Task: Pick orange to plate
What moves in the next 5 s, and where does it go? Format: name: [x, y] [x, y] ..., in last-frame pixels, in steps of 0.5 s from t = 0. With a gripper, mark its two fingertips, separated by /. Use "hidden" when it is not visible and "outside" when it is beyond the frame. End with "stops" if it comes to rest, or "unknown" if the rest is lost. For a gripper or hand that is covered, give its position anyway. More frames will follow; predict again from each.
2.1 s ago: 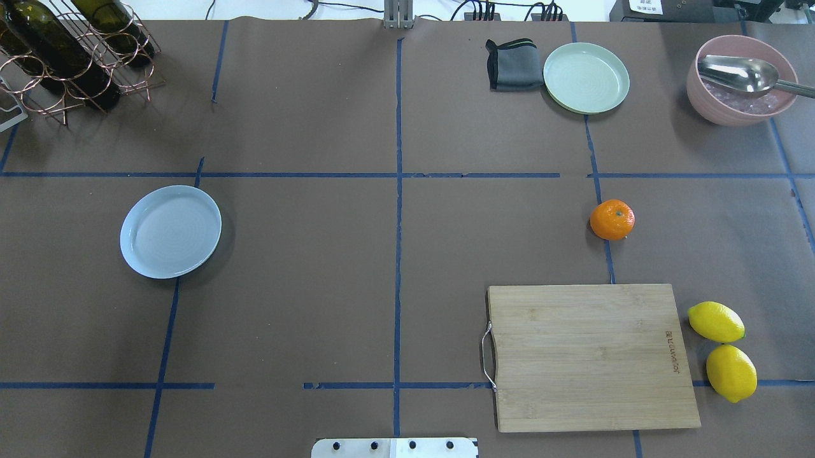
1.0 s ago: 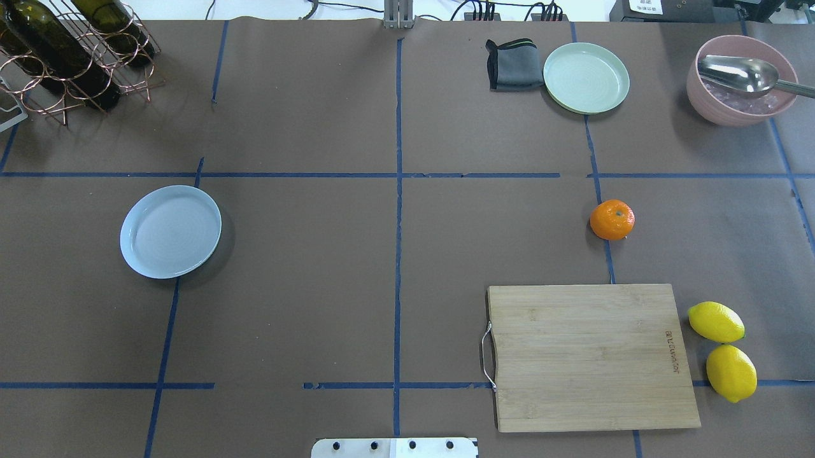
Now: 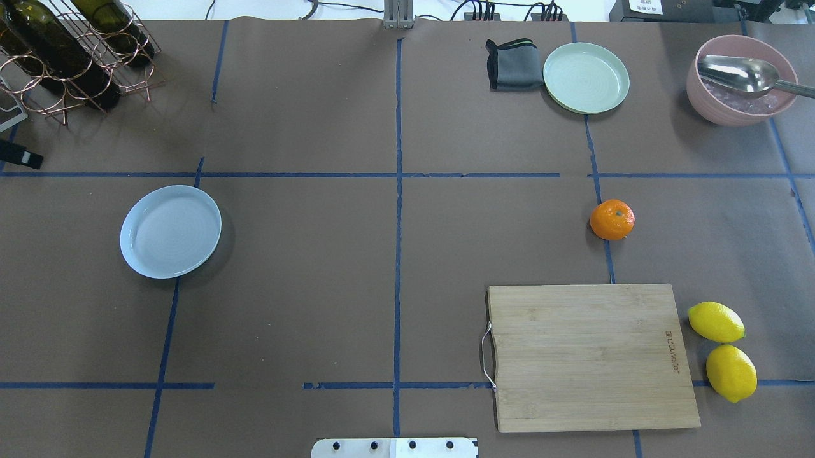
light blue plate: [171, 232] [171, 232] [171, 232] [176, 232] [200, 226] [260, 204] [345, 195] [395, 216] stops
robot's left gripper: [8, 165]/[49, 174] [71, 215]/[113, 216] [101, 239]/[143, 239] [129, 237]/[143, 237] [144, 233]/[145, 233] [206, 205]/[207, 205] [310, 211]/[311, 211] [351, 231]/[351, 231] [345, 235]/[361, 229] [257, 202]/[306, 202] [47, 113]/[100, 133]

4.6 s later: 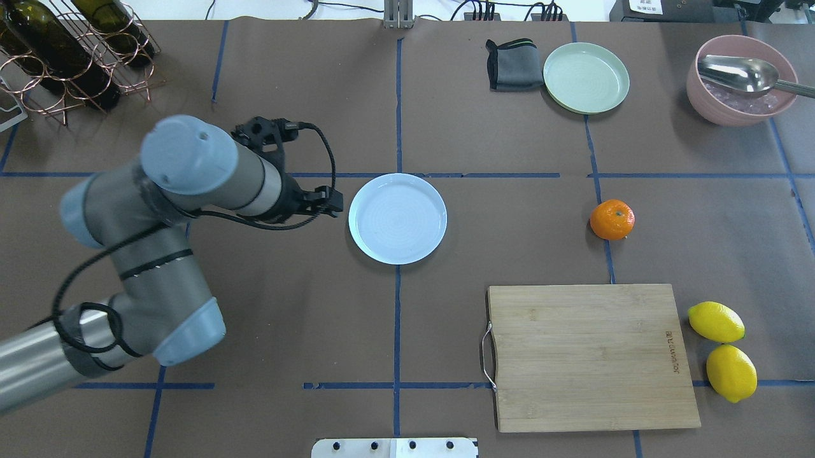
orange: [613, 220] [613, 220] [613, 220] [613, 220] [613, 220] [613, 220] [613, 220] [613, 220] [594, 213] [543, 203] [475, 205]
robot's left gripper: [224, 184]/[274, 188] [2, 105]/[54, 128] outside outside outside stops
robot's right gripper: outside outside [785, 171]/outside [682, 174]/[731, 167] [613, 188]/[658, 178] [596, 201]/[639, 191] [592, 216]/[635, 204] [590, 225]/[631, 213] [583, 225]/[616, 215] [515, 201]/[550, 195] [414, 190]/[451, 188]

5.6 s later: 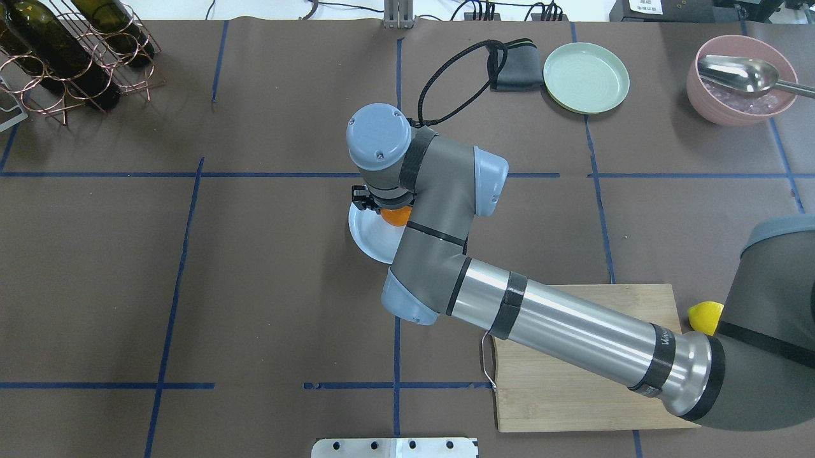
robot's right gripper: [382, 208]/[418, 207] [382, 213]/[418, 211] [375, 211]/[420, 212] [385, 172]/[433, 175] [520, 116]/[574, 110] [709, 109]/[757, 92] outside outside outside stops

